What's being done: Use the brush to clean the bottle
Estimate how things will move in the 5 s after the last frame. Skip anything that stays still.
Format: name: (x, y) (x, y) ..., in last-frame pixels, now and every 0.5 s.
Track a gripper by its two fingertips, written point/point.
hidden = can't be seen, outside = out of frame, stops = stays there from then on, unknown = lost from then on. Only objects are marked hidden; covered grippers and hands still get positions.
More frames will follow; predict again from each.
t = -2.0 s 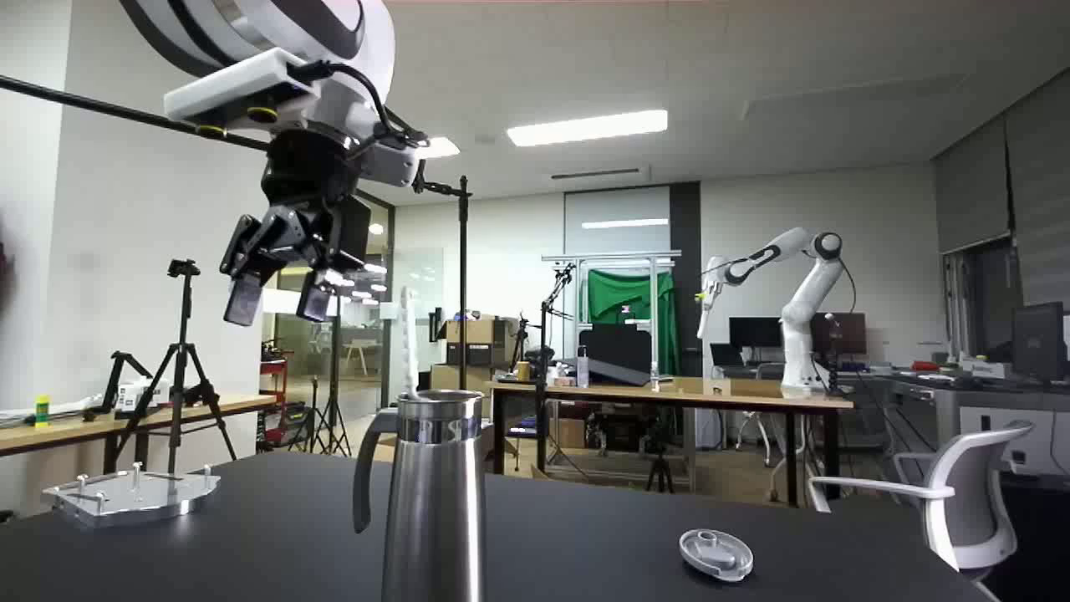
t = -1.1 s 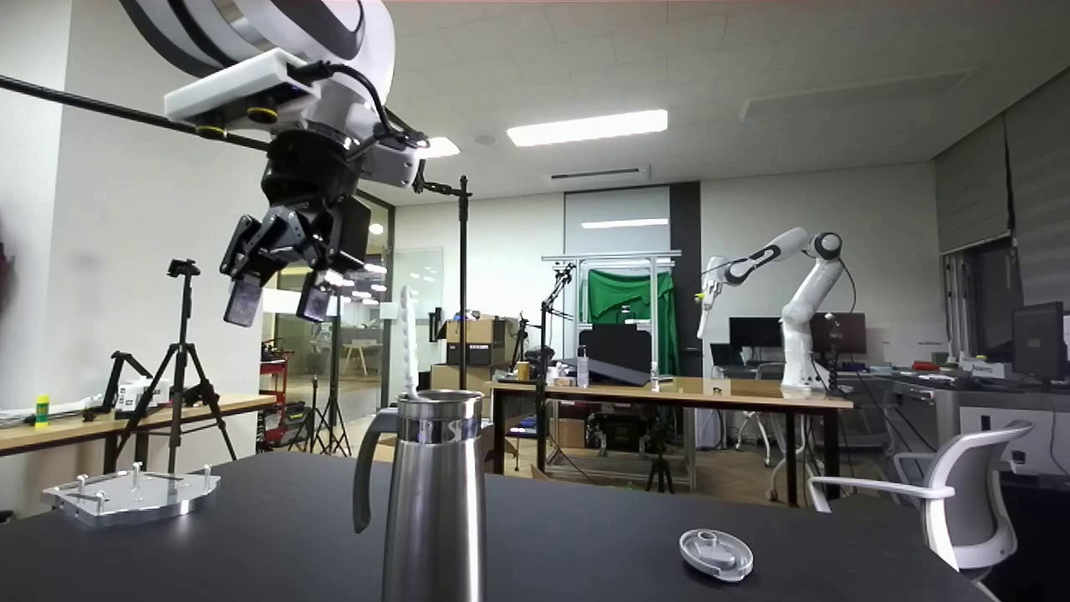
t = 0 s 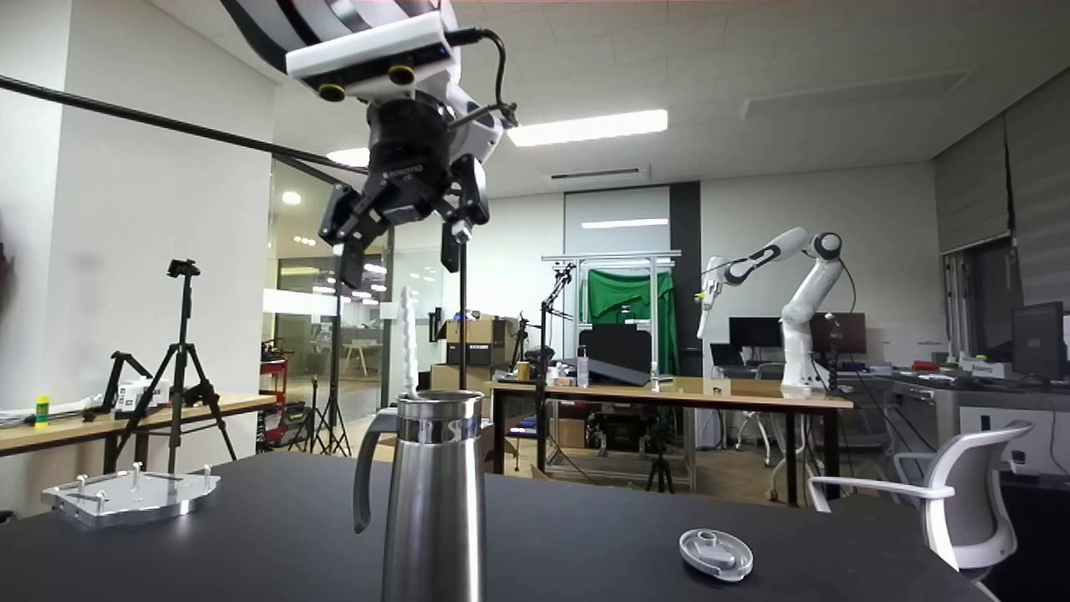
white bottle brush: (425, 451) (425, 451) (425, 451) (425, 451) (425, 451) (425, 451) (425, 433) (422, 358) (421, 343) stops
gripper: (446, 270)/(354, 285) (474, 297)/(386, 313) (444, 290)/(360, 305) (436, 310)/(359, 320) (439, 329)/(366, 338) (422, 347)/(387, 351) (411, 332)/(398, 334) (400, 260)/(387, 262) (414, 219)/(402, 221) (410, 308)/(398, 307) (409, 245)/(397, 246)

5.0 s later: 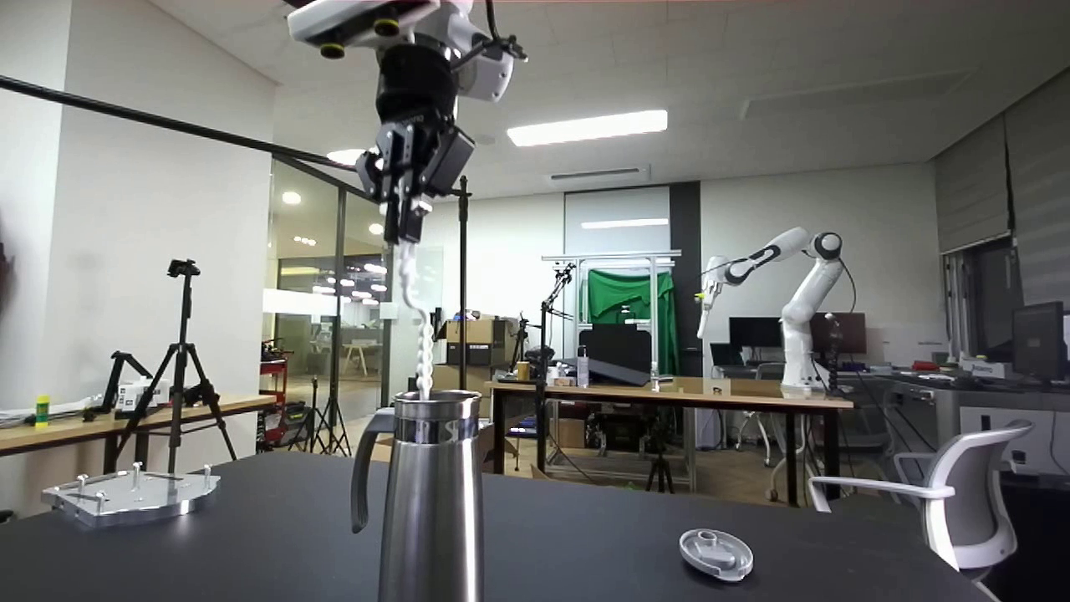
white bottle brush: (421, 348) (417, 396) (413, 445) (416, 453) (419, 455) (421, 442) (417, 372) (420, 440) (426, 417) (427, 358) (417, 417)
gripper: (409, 245)/(397, 246) (418, 215)/(406, 217) (414, 348)/(403, 347) (421, 229)/(409, 232) (433, 265)/(421, 267) (435, 333)/(424, 333) (416, 223)/(404, 226) (436, 355)/(424, 355) (435, 328)/(424, 329) (416, 221)/(404, 223) (409, 300)/(397, 300)

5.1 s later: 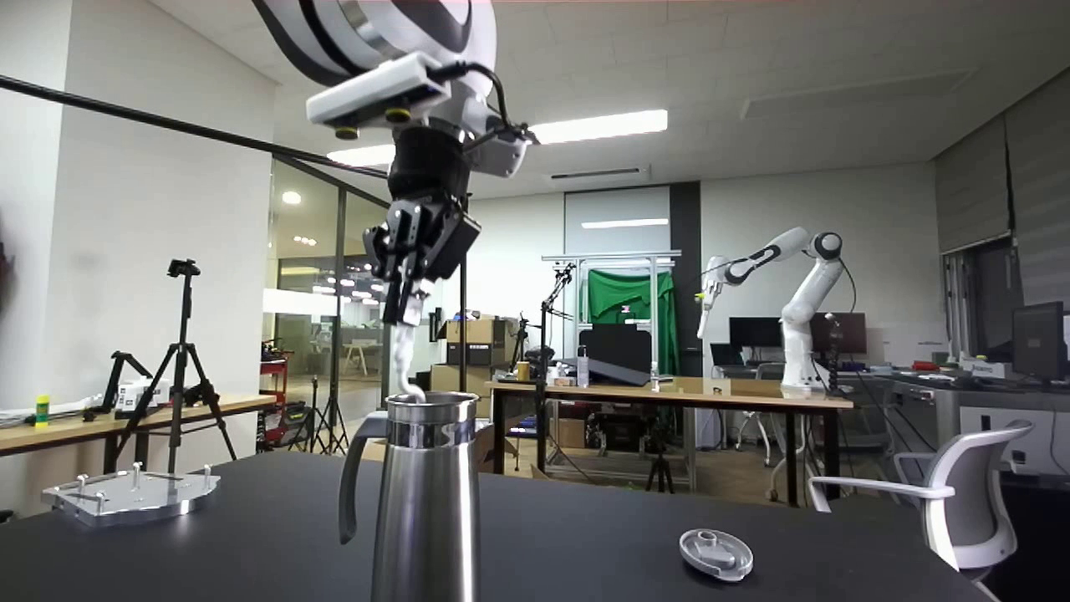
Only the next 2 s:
white bottle brush: (415, 433) (419, 442) (440, 348) (428, 411) (421, 448)
gripper: (407, 323)/(396, 323) (426, 336)/(415, 335) (431, 237)/(419, 239) (436, 218)/(403, 225) (440, 202)/(383, 215)

